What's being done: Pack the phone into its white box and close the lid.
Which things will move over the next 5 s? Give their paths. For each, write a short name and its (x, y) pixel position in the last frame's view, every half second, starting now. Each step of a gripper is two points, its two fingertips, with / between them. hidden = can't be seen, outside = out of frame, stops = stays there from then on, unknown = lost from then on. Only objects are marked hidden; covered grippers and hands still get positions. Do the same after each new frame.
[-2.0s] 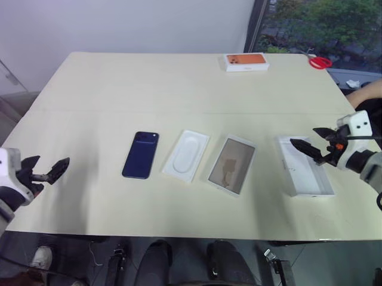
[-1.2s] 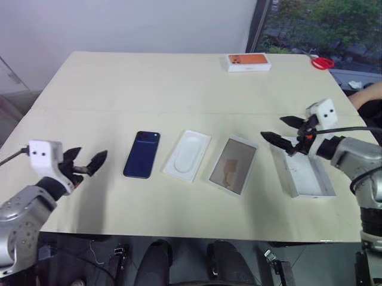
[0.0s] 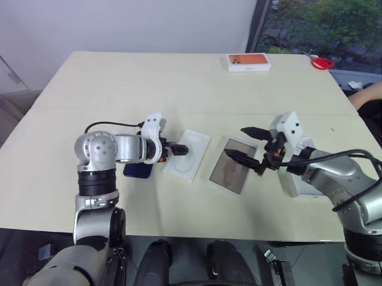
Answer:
white moulded tray insert: (186, 155) (189, 153) (199, 143) (240, 152) (237, 161) (236, 166) (233, 164) stops
left gripper: (189, 150)/(174, 150) (178, 157)/(176, 159) (189, 145)/(187, 147) (228, 153)/(226, 155) (225, 160)/(223, 162) (236, 161)/(220, 161) (194, 141)/(178, 135) (187, 182)/(177, 160) (184, 184)/(174, 163) (166, 173)/(154, 159) (131, 144)/(113, 148)
right gripper: (224, 150)/(241, 129) (229, 160)/(244, 139) (239, 163)/(255, 141) (264, 164)/(281, 142) (264, 163)/(281, 141) (261, 161)/(278, 139) (247, 156)/(252, 150) (232, 157)/(233, 154) (227, 155)/(228, 152) (213, 159)/(214, 157) (187, 148)/(188, 146)

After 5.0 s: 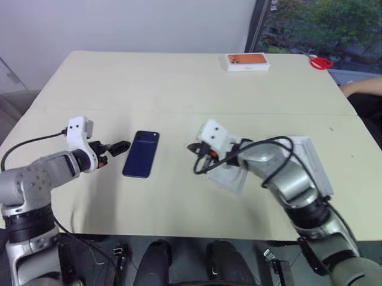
dark blue phone: (141, 155) (141, 155) (148, 154) (148, 151) (147, 150) (145, 150) (155, 148) (197, 144) (227, 150) (236, 157) (235, 162)
left gripper: (131, 144)/(113, 148) (140, 153)/(125, 156) (151, 152)/(134, 158) (154, 154)/(140, 160) (155, 154)/(143, 160) (153, 149)/(142, 156) (154, 149)/(151, 153) (193, 146)/(190, 150) (224, 151)/(220, 154) (233, 156)/(229, 159) (236, 159)/(220, 160)
right gripper: (187, 148)/(188, 146) (158, 168)/(159, 166) (153, 169)/(155, 167) (155, 168)/(156, 166) (155, 168)/(156, 166) (159, 168)/(160, 166) (175, 166)/(176, 163) (221, 158)/(222, 156) (254, 164)/(255, 161) (269, 167)/(270, 166) (265, 167)/(266, 165)

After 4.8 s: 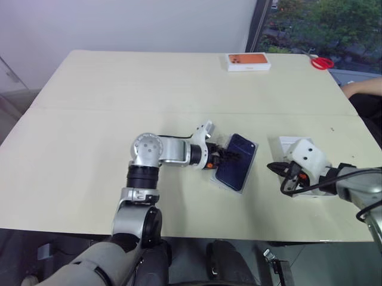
white box lid with blue phone picture: (305, 166) (305, 166) (305, 166) (305, 166) (305, 166) (305, 166) (305, 166) (286, 144) (222, 139) (213, 152) (217, 161)
left gripper: (241, 157)/(222, 159) (227, 163)/(216, 161) (213, 169)/(211, 164) (220, 181)/(218, 176) (217, 182)/(216, 177) (198, 176)/(196, 170) (208, 179)/(208, 173) (198, 164)/(197, 158) (162, 151)/(161, 147) (179, 155)/(177, 150) (200, 158)/(198, 153)
right gripper: (267, 166)/(268, 164) (263, 169)/(264, 167) (259, 172)/(260, 170) (254, 171)/(255, 169) (262, 166)/(265, 162) (276, 161)/(286, 163) (275, 174)/(288, 175) (273, 151)/(277, 153) (211, 143)/(214, 144) (204, 148)/(208, 150) (217, 143)/(221, 145)

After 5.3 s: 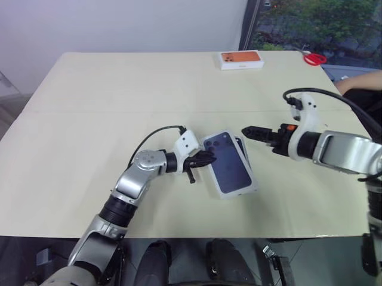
white box lid with blue phone picture: (230, 163) (230, 164) (235, 164) (238, 163) (239, 163) (240, 164) (241, 164) (239, 165) (241, 165) stops
left gripper: (217, 159)/(214, 154) (177, 157)/(175, 153) (193, 159)/(192, 157) (212, 155)/(211, 153) (216, 149)/(215, 147) (216, 140)/(215, 138) (217, 132)/(215, 130) (224, 141)/(223, 139) (224, 151)/(223, 149) (223, 161)/(222, 159) (224, 169)/(223, 167)
right gripper: (242, 130)/(246, 133) (258, 145)/(267, 141) (257, 150)/(260, 147) (253, 156)/(255, 152) (257, 154)/(259, 151) (266, 150)/(268, 148) (275, 147)/(276, 145) (254, 176)/(255, 175) (256, 171)/(257, 169) (257, 164)/(258, 161) (258, 157)/(260, 155)

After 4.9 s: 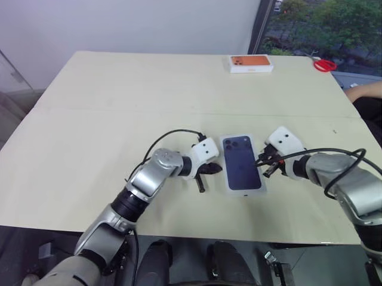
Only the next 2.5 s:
left gripper: (223, 169)/(221, 167) (225, 157)/(224, 155) (226, 141)/(225, 140) (227, 126)/(226, 125) (232, 141)/(230, 139) (168, 124)/(167, 122)
right gripper: (258, 157)/(259, 155) (260, 162)/(261, 160) (262, 167)/(263, 165) (264, 173)/(265, 171) (258, 181)/(259, 179) (257, 132)/(258, 130)

